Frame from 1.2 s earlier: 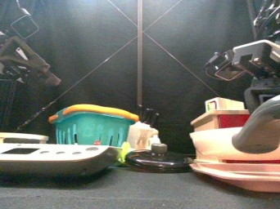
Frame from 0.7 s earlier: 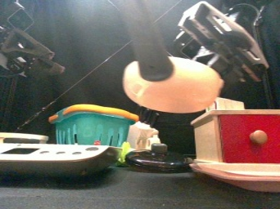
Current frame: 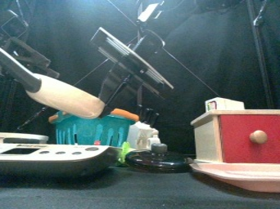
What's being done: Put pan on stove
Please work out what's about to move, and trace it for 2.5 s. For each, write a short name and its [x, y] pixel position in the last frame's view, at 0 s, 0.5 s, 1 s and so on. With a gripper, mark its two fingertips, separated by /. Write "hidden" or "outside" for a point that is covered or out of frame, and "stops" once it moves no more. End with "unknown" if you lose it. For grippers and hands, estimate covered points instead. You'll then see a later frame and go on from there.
cream frying pan with grey handle: [57, 91] [59, 115] [57, 126] [57, 131] stops
right gripper: [97, 113]/[100, 118] [101, 130]/[104, 133] [99, 137]/[102, 141] [98, 135]/[104, 141] [99, 133]/[106, 140] [99, 131]/[105, 137]

